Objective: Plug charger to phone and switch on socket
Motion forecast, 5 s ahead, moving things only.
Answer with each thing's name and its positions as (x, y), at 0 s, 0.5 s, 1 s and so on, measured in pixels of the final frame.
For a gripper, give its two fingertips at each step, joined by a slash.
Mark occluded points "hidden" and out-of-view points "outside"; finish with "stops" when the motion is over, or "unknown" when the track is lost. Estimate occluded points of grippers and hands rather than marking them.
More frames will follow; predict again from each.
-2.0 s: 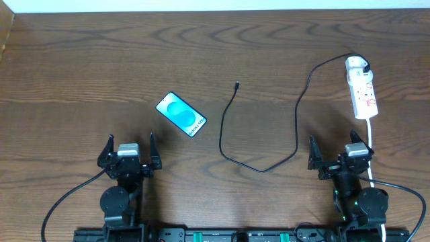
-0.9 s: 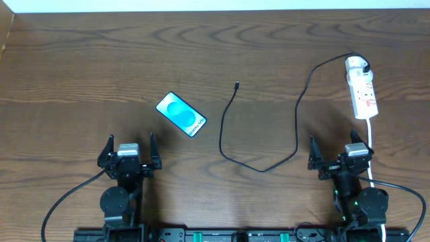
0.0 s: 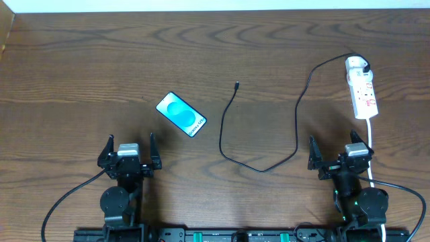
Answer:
robot's left gripper: (114, 138)/(150, 136) (114, 138)/(150, 136) (114, 138)/(150, 136) (114, 138)/(150, 136) (116, 138)/(152, 137) (116, 126)/(153, 128) (125, 100)/(160, 105) (132, 78)/(165, 80) (136, 81)/(168, 83) (146, 80)/(179, 78) (154, 87)/(183, 74)

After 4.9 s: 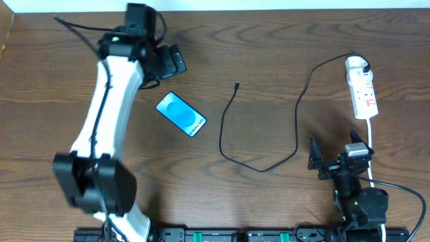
robot's left gripper: (149, 80)/(180, 68) (163, 108)/(188, 93) (167, 120)/(190, 104) (167, 120)/(191, 105) (167, 118)/(191, 113) (167, 114)/(191, 115) (167, 116)/(193, 112) (164, 119)/(191, 117) (172, 118)/(198, 117) stops

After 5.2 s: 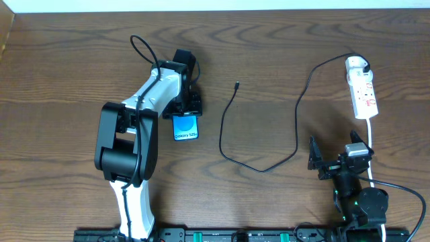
blue-screen smartphone: (185, 117) (184, 117) (185, 110) (198, 114) (205, 109) (211, 103) (211, 99) (203, 95) stops
robot's left gripper: (174, 117)/(195, 115) (173, 117)/(194, 116) (176, 109)/(197, 105) (192, 115)/(211, 106) (196, 112)/(212, 97) (209, 112)/(222, 93) (212, 109)/(219, 86) (208, 105)/(212, 81) stops

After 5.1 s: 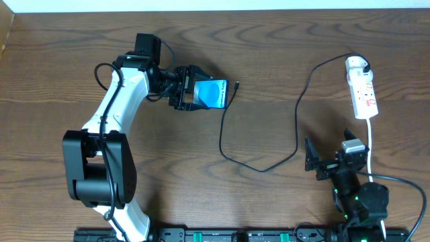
blue-screen smartphone: (202, 93) (202, 93) (202, 93) (201, 94) (197, 95) (197, 96) (197, 96) (197, 96) (196, 96) (216, 81) (219, 67)
robot's left gripper: (207, 104)/(211, 81) (208, 104)/(212, 81) (208, 104)/(212, 80) (206, 105)/(210, 81) (199, 106)/(203, 83) (199, 106)/(203, 83) (199, 106)/(203, 83) (199, 106)/(203, 83) (198, 104)/(202, 84) (199, 101)/(204, 80) (200, 82)/(206, 63)
robot's right gripper: (308, 138)/(344, 130) (304, 116)/(339, 106) (293, 85)/(324, 76) (268, 70)/(290, 65) (225, 81)/(240, 80) (206, 92)/(220, 92) (201, 95)/(210, 94) (204, 94)/(209, 93) (207, 94)/(207, 94) (218, 83)/(218, 83) (238, 58)/(238, 58)

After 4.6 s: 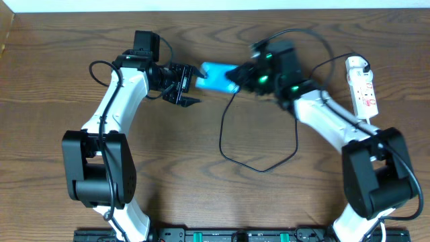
blue-screen smartphone: (220, 77) (219, 64) (215, 59) (212, 57) (209, 54) (210, 60) (211, 67) (221, 90) (226, 93) (227, 93) (222, 93)
robot's left gripper: (199, 98)/(205, 77) (200, 79)/(206, 59) (205, 63)/(207, 45) (206, 53)/(206, 50) (203, 50)/(203, 49) (185, 44)/(186, 43) (206, 53)/(207, 53) (222, 82)/(222, 82) (228, 86)/(229, 85) stops
robot's right gripper: (229, 73)/(229, 73) (235, 58)/(235, 58) (218, 58)/(218, 58) (219, 56)/(219, 56) (214, 53)/(215, 65) (227, 46)/(237, 62) (230, 64)/(239, 68) (237, 79)/(242, 79) (231, 87)/(235, 87) (230, 83)/(233, 84) (226, 80)/(228, 80)

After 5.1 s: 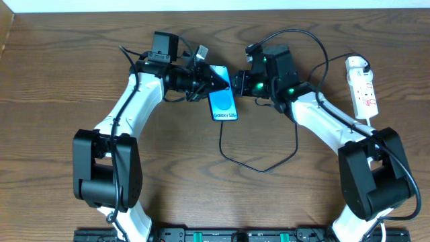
blue-screen smartphone: (221, 93) (219, 91) (192, 75) (181, 73) (170, 71) (170, 71) (170, 71) (170, 71) (170, 71) (170, 68) (170, 62)
robot's left gripper: (228, 86)/(229, 86) (228, 84)/(229, 84) (199, 67)/(199, 66) (175, 62)/(175, 61) (174, 62)/(174, 61) (174, 62)/(174, 61) (174, 62)/(174, 61) (174, 62)/(174, 61) (174, 62)/(174, 61) (174, 62)/(174, 61) (175, 56)/(175, 55)
robot's right gripper: (223, 80)/(225, 80) (222, 80)/(224, 80) (227, 94)/(251, 101) (236, 89)/(256, 95) (231, 71)/(249, 75) (231, 88)/(239, 91) (228, 92)/(236, 94) (229, 92)/(236, 94) (232, 91)/(232, 91) (225, 87)/(225, 87) (224, 74)/(224, 74)

